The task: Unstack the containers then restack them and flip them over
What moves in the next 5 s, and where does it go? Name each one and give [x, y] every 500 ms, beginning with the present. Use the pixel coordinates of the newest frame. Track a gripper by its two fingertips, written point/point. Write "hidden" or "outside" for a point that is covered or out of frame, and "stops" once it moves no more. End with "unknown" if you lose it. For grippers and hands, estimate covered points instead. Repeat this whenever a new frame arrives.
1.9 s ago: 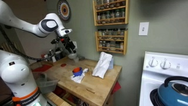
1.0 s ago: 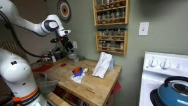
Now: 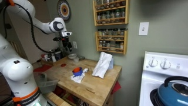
gripper: [71, 51]/[67, 51] [71, 54]/[69, 53] [74, 57]/[72, 55] [76, 58]/[75, 56] [76, 58]/[76, 58] [77, 56]/[77, 56] [77, 55]/[76, 54] [77, 58]/[75, 56] [77, 59]/[76, 58] [77, 59]/[76, 59] [77, 55]/[77, 55]

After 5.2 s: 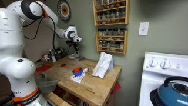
small clear plastic container: [77, 54] [77, 59] [77, 62] stops
small clear plastic container: [77, 59] [77, 59] [77, 59] [77, 59] [77, 59] [77, 59] [77, 59] [77, 59] [77, 59] [77, 56] [76, 56]
gripper: [77, 53]/[77, 53] [79, 55]/[79, 55] [78, 62]/[77, 62] [78, 63]/[77, 62] [77, 58]/[75, 56] [76, 58]/[73, 55] [77, 59]/[75, 57] [78, 60]/[76, 59] [78, 60]/[77, 60] [78, 55]/[78, 55] [77, 55]/[76, 54]

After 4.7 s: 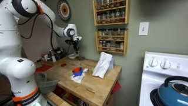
small clear plastic container: [77, 63] [77, 63] [77, 63] [77, 63] [76, 63] [74, 63] [73, 63] stops
small clear plastic container: [76, 54] [76, 57] [76, 60] [76, 62] [75, 62] [74, 62] [73, 63] [72, 63] [72, 63] [71, 63] [71, 63]
gripper: [77, 54]/[77, 53] [76, 57]/[76, 57] [77, 59]/[77, 59] [76, 61]/[76, 61] [76, 63]/[75, 63] [75, 63]/[74, 62] [73, 62]/[73, 62] [73, 62]/[73, 62] [74, 61]/[73, 62] [74, 61]/[72, 62] [72, 60]/[70, 61]

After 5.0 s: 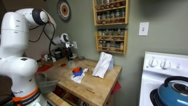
small clear plastic container: [71, 63] [71, 63] [71, 63] [71, 63] [71, 63] [72, 64] [72, 64] [72, 64] [72, 63] [75, 64] [77, 63]
small clear plastic container: [71, 63] [71, 63] [71, 63] [71, 63] [71, 63] [71, 64] [71, 64] [71, 64] [72, 63] [74, 64] [76, 63]
gripper: [72, 60]/[70, 61] [72, 58]/[70, 56] [72, 57]/[71, 55] [72, 59]/[72, 57] [73, 62]/[75, 59] [71, 65]/[74, 62] [69, 65]/[72, 62] [69, 65]/[72, 62] [70, 64]/[73, 62] [72, 64]/[75, 63] [75, 63]/[78, 62]

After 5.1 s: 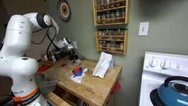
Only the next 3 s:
gripper: [75, 63]/[78, 62] [77, 63]/[80, 62] [78, 64]/[81, 63] [77, 64]/[80, 63] [78, 60]/[81, 59] [78, 56]/[80, 55] [76, 54]/[75, 52]

